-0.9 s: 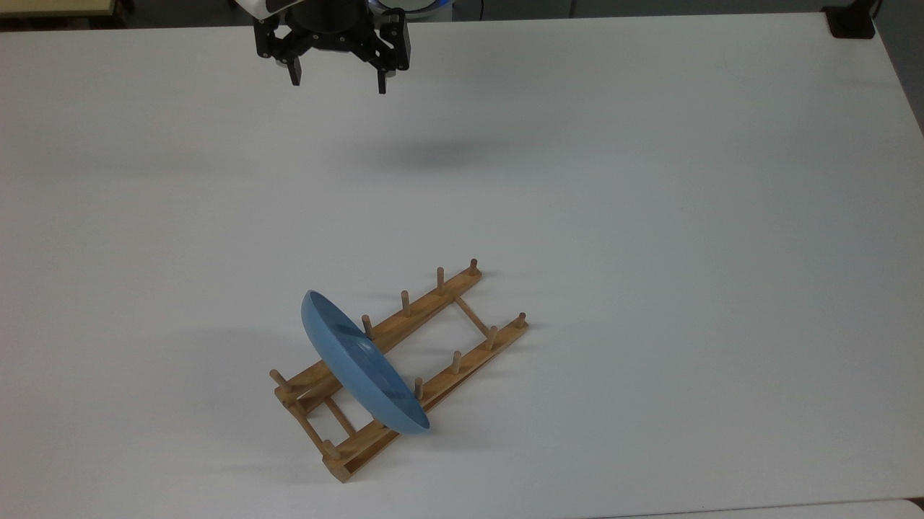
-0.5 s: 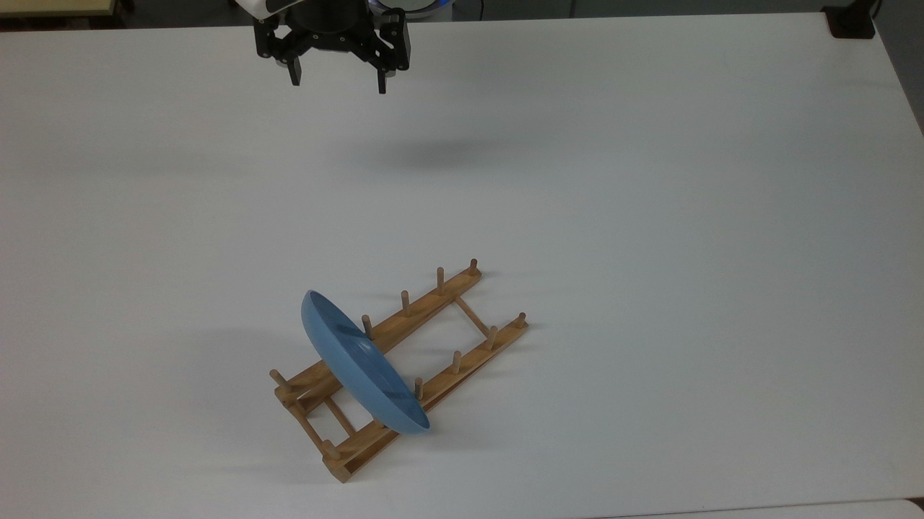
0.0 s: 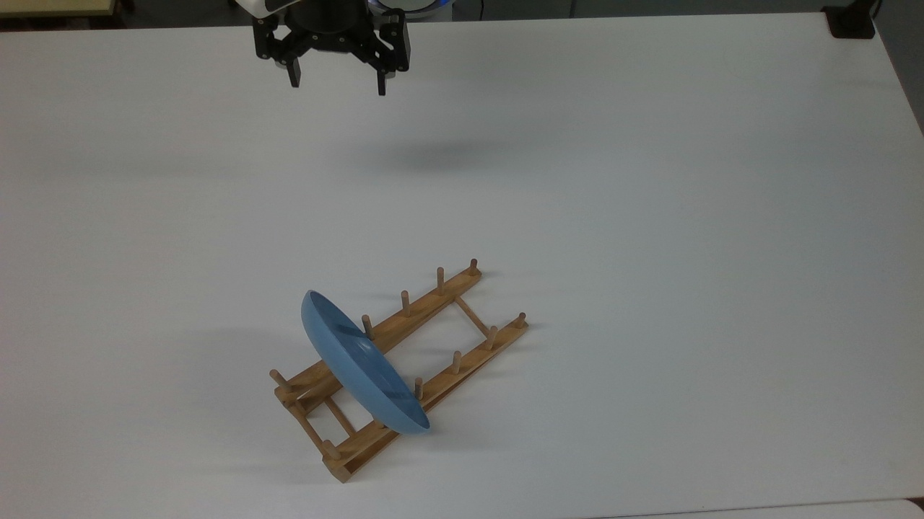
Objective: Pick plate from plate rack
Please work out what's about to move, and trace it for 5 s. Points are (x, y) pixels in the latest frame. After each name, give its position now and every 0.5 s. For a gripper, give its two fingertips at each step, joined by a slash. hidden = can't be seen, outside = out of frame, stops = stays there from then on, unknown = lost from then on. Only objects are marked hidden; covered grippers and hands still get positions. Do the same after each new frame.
blue plate: (365, 362) (365, 362) (365, 362) (365, 362) (365, 362) (365, 363) (365, 363) (365, 363) (367, 355) (368, 307) (361, 258)
gripper: (300, 83)/(379, 90) (290, 133)/(375, 140) (264, 211)/(354, 220) (266, 283)/(337, 293) (281, 295)/(310, 300) (280, 296)/(311, 301) (287, 306)/(318, 310) (291, 308)/(312, 311) (296, 308)/(302, 309) (261, 268)/(267, 269) (238, 237)/(244, 238)

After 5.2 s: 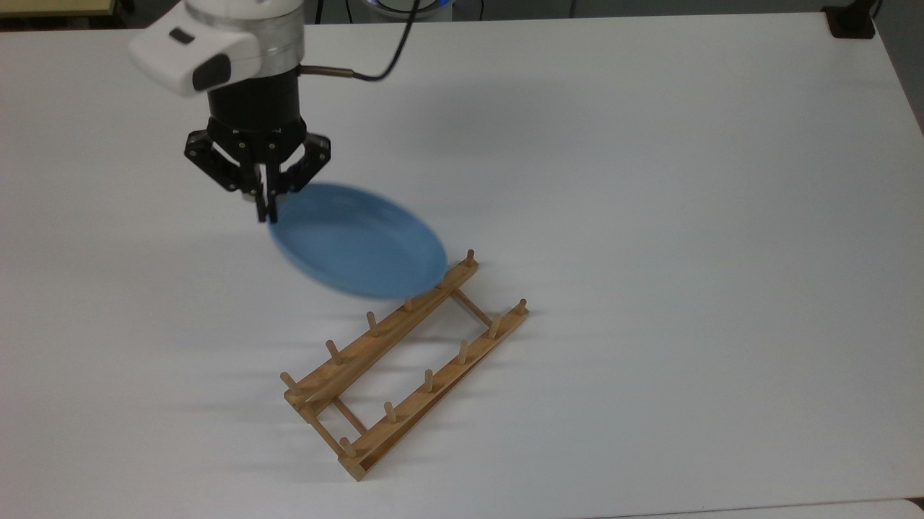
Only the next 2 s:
blue plate: (358, 239) (368, 150) stops
gripper: (263, 220)/(268, 220) (291, 163)/(295, 161) (307, 179)/(310, 177) (314, 180)/(317, 178) (288, 187)/(328, 164)

